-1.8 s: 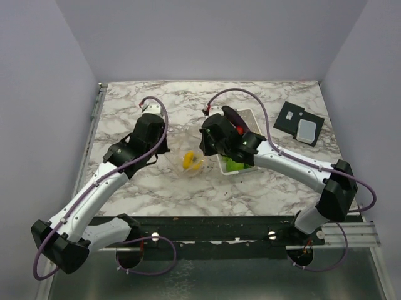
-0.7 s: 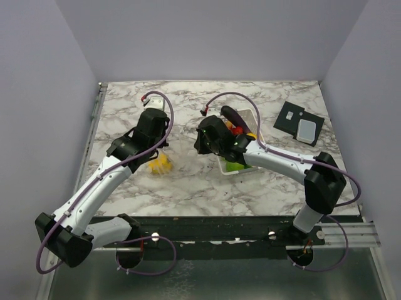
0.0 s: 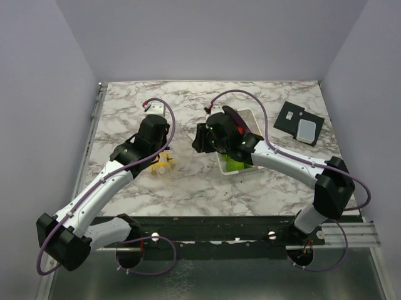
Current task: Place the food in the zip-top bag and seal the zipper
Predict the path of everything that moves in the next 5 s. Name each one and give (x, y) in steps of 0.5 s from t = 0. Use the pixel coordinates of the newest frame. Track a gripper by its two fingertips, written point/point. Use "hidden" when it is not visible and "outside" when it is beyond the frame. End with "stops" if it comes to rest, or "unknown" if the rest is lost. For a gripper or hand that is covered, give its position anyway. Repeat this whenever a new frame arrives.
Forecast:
yellow lemon: hidden hidden (250, 141) (250, 142) (251, 144) (252, 143) (253, 143) (253, 135) (248, 128) (238, 130) (220, 141)
robot's right gripper: (193, 144)/(201, 143) (203, 137)/(215, 135) (233, 138)/(247, 137) (248, 141)/(264, 143) (246, 142)/(261, 145) (246, 142)/(260, 145) (247, 143)/(258, 145) (249, 137)/(260, 139) (252, 131)/(262, 133) (239, 135)/(249, 135) (219, 150)/(228, 147)

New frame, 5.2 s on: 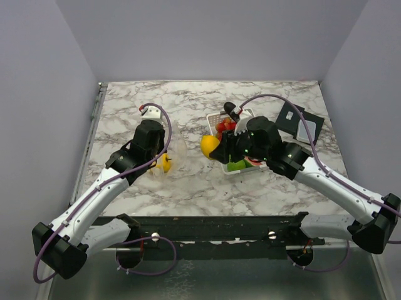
yellow lemon: (211, 147) (190, 147) (177, 143) (175, 142) (170, 139) (168, 157) stops
robot's right gripper: (212, 154)/(220, 150) (192, 155)/(201, 150) (176, 149)/(185, 145) (176, 148)/(186, 146) (168, 137)/(183, 135) (169, 141)/(186, 138) (183, 142)/(201, 139) (208, 138)/(226, 134) (233, 140)/(251, 140) (235, 136)/(250, 137) (232, 133)/(242, 133)

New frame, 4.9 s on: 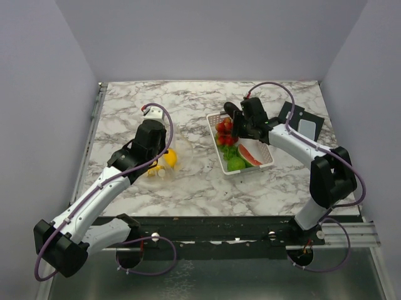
bunch of red fruit: (229, 132) (227, 132) (228, 125) (226, 124) (212, 136) (200, 146) (189, 153) (184, 151) (180, 151) (175, 151) (171, 155)
purple eggplant: (238, 118) (238, 119) (240, 126) (236, 131) (234, 131) (234, 131) (234, 131) hidden hidden hidden hidden
robot's right gripper: (232, 133)/(243, 134) (235, 133)/(235, 133) (238, 125)/(238, 125) (239, 122)/(239, 122) (227, 133)/(227, 133) (214, 143)/(214, 143) (203, 146)/(203, 146) (194, 145)/(194, 145) (191, 143)/(191, 143) (184, 143)/(184, 143) (179, 150)/(179, 150)

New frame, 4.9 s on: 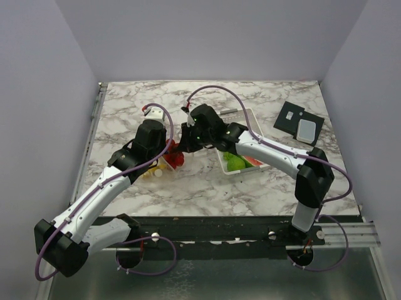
clear zip-top bag: (166, 157) (167, 158) (167, 158) (167, 158) (167, 158) (168, 158) (169, 151) (175, 145) (183, 152) (180, 150) (173, 147)
yellow bell pepper: (151, 168) (151, 168) (150, 168) (150, 168) (150, 168) (152, 168) (159, 166) (172, 161) (186, 161) (180, 162) (168, 164)
yellow lemon: (163, 159) (162, 159) (162, 159) (162, 159) (162, 159) (162, 158) (165, 147) (176, 139) (185, 141) (177, 140) (167, 137)
bunch of red fruit: (171, 154) (172, 158) (172, 160) (172, 161) (172, 161) (172, 160) (171, 156) (176, 151) (181, 155) (178, 154) (171, 152)
robot's left gripper: (162, 140)/(162, 140) (163, 141)/(163, 141) (163, 141)/(163, 141) (163, 141)/(163, 141) (163, 141)/(163, 141) (163, 141)/(163, 141) (160, 140)/(160, 140) (157, 133)/(157, 133) (162, 153)/(162, 153) (163, 129)/(163, 129) (158, 129)/(158, 129)
robot's right gripper: (179, 149)/(179, 149) (181, 158)/(186, 156) (188, 154)/(197, 151) (193, 162)/(203, 160) (190, 165)/(198, 164) (190, 160)/(190, 160) (188, 145)/(188, 145) (190, 136)/(190, 136) (192, 151)/(192, 151) (196, 129)/(196, 129) (195, 137)/(195, 137)

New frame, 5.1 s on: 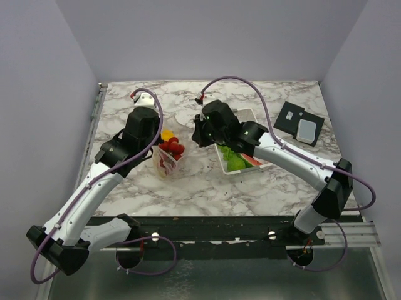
clear zip-top bag: (171, 149) (157, 153) (160, 156) (162, 158) stops
yellow bell pepper: (165, 165) (143, 169) (143, 171) (145, 172) (147, 172) stops
bunch of red fruit: (170, 153) (154, 157) (156, 162) (158, 164) (159, 166) stops
robot's left gripper: (156, 129)/(156, 129) (149, 127)/(149, 127) (153, 134)/(153, 134) (157, 136)/(157, 136) (159, 139)/(159, 139) stops
robot's right gripper: (194, 137)/(194, 137) (183, 141)/(183, 141) (188, 150)/(188, 150) (190, 149)/(194, 148) (194, 143)/(205, 140) (213, 138)/(228, 134) (229, 149)/(245, 145) (228, 158)/(246, 153) (228, 164)/(245, 160) (231, 168)/(245, 164) (230, 158)/(244, 155)

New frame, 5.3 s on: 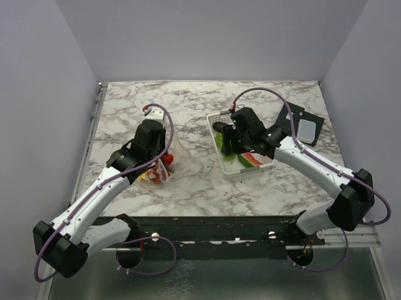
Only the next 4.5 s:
round green fruit: (229, 149) (204, 146) (184, 149) (175, 151) (173, 154) (175, 159) stops
robot's right gripper: (224, 150)/(238, 146) (202, 150)/(214, 145) (179, 154)/(191, 148) (169, 154)/(181, 150) (165, 150)/(182, 146) (165, 149)/(182, 146) (181, 146)/(198, 142) (206, 150)/(226, 144) (226, 146)/(245, 142) (234, 142)/(252, 139)

